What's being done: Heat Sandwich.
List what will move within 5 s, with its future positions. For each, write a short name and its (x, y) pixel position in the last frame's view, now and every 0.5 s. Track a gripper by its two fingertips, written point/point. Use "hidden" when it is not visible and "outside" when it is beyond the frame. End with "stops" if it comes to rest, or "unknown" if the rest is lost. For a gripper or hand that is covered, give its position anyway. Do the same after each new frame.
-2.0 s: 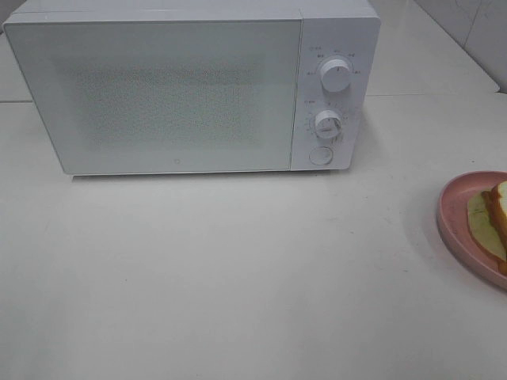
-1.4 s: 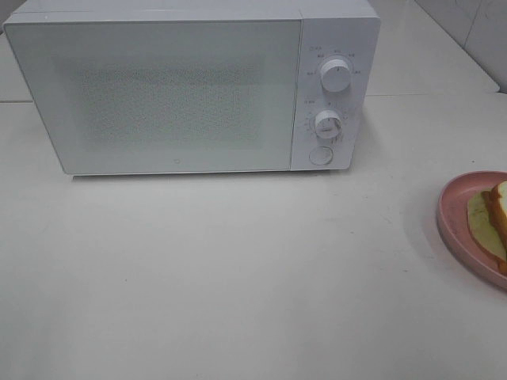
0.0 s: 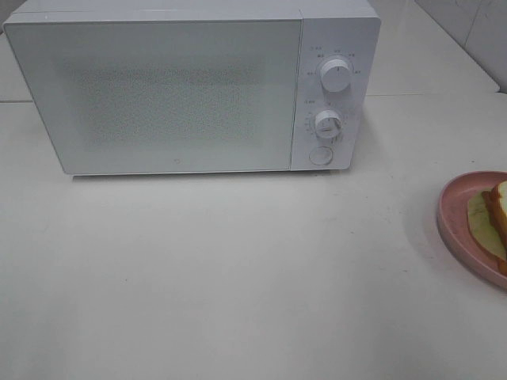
black robot gripper: outside (480, 117)/(486, 114) (446, 123)/(452, 120) (390, 148)/(396, 145) (355, 176)/(360, 173) (356, 176)/(361, 176) (369, 174)/(372, 178) (372, 176)/(374, 180) (367, 175)/(369, 180) (346, 169)/(348, 174) (334, 160)/(336, 165)

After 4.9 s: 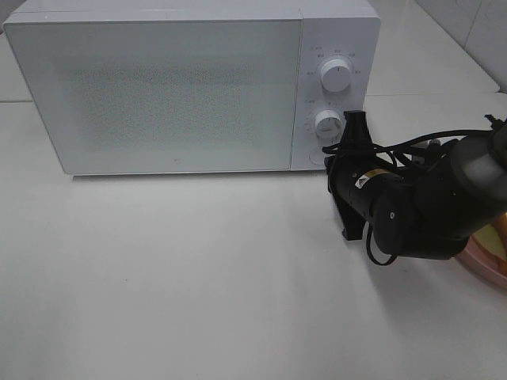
white microwave door: (162, 97) (162, 97) (162, 97) (162, 97) (162, 97) (146, 119) (121, 157) (97, 176) (84, 186) stops
black robot gripper: (336, 161)/(337, 165) (327, 158)/(329, 162) (323, 156)/(325, 160) (322, 155)/(324, 159) (321, 154)/(323, 158) (321, 154)/(322, 158) (320, 154)/(322, 158) (321, 153)/(322, 157) (323, 152)/(325, 156) (333, 154)/(334, 158) (337, 161)/(341, 165)

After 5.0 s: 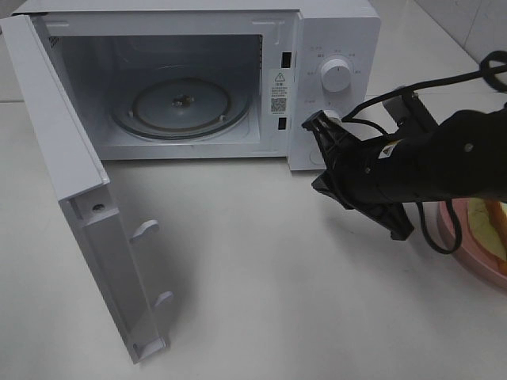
black robot gripper: (337, 161)/(341, 165) (369, 214)/(375, 217) (422, 221)/(445, 219) (447, 226)/(488, 219) (429, 227)/(490, 215) (412, 228)/(493, 211) (421, 241)/(497, 227) (411, 254)/(482, 241) (407, 262)/(473, 249) (422, 261)/(467, 246) (438, 257)/(467, 243)

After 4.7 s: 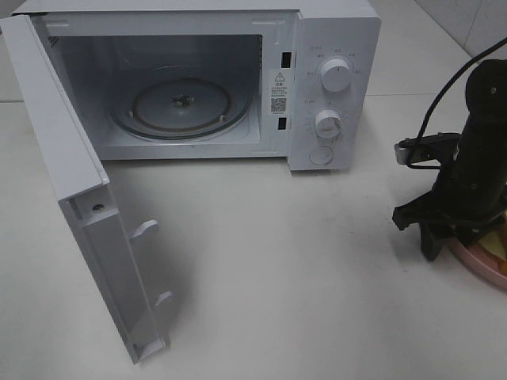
pink plate with sandwich: (483, 227) (485, 226) (488, 225) (490, 224) (492, 221) (495, 219) (497, 219) hidden (477, 221) (454, 227) (409, 224)
black robot gripper: (430, 260)/(465, 245) (443, 256)/(469, 243) (455, 252)/(472, 240) (465, 252)/(476, 241) (470, 257)/(481, 246) (476, 264)/(486, 253) (486, 279)/(495, 267) (493, 289)/(501, 277) (491, 297)/(499, 285) (482, 296)/(488, 281) (451, 284)/(456, 269)

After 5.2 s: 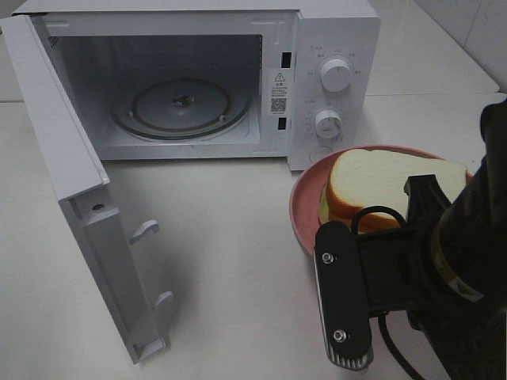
pink plate with sandwich: (386, 222) (346, 219) (327, 207) (316, 197) (300, 196) (270, 186) (227, 165) (199, 148) (184, 132) (168, 117) (158, 105)
black robot gripper: (435, 279)/(440, 264) (401, 269)/(407, 255) (389, 248)/(394, 234) (385, 229)/(390, 215) (369, 223)/(374, 209) (337, 209)/(342, 196) (288, 184)/(293, 171) (255, 164)/(260, 152) (234, 146)/(238, 135) (214, 129)/(218, 119) (200, 119)/(204, 108)

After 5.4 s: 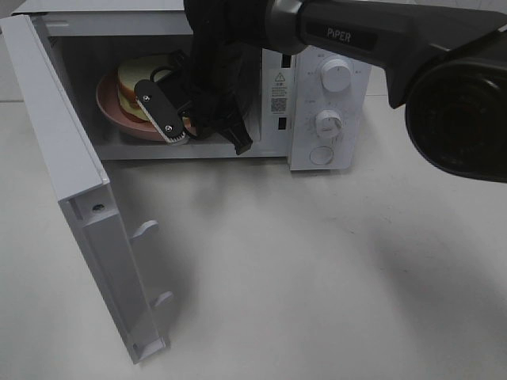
pink plate with sandwich: (156, 99) (165, 91) (174, 83) (169, 92) (166, 99) stops
black robot gripper: (194, 116)/(198, 105) (200, 110)/(204, 100) (206, 104)/(209, 94) (202, 109)/(206, 99) (200, 118)/(206, 99) (208, 129)/(216, 97) (229, 142)/(236, 109) (257, 166)/(270, 144) (288, 192)/(312, 187) (320, 207)/(355, 210) (339, 206)/(383, 206)

